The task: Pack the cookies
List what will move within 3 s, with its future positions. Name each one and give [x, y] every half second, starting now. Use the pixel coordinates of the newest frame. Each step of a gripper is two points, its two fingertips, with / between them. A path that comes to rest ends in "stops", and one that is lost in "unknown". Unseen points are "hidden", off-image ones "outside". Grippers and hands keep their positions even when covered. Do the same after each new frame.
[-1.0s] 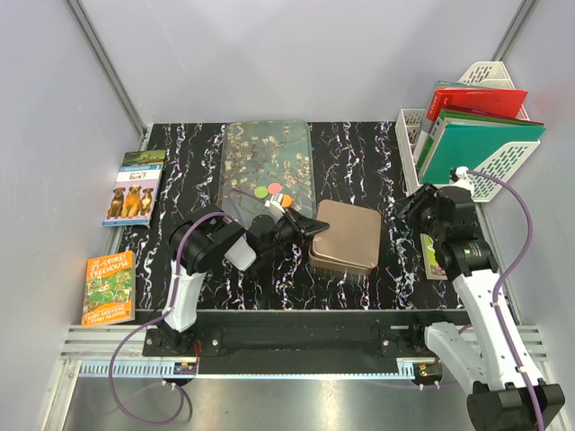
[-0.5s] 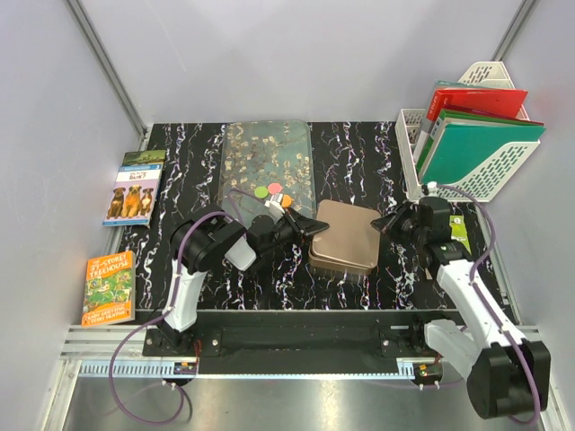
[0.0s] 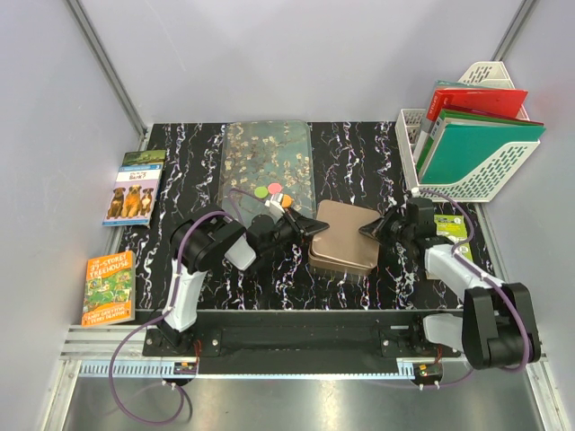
robot's left gripper: [327, 225]/[328, 224] [326, 226]/[328, 220] [323, 228]/[327, 219] [313, 230]/[324, 224] [296, 234]/[310, 230] [285, 213]/[301, 211] [252, 208]/[280, 204]
robot's right gripper: [361, 230]/[361, 230] [354, 220]/[354, 220] [353, 219]/[353, 219] [352, 219]/[352, 219] [352, 219]/[352, 219] [355, 223]/[355, 223] [351, 183]/[362, 187]

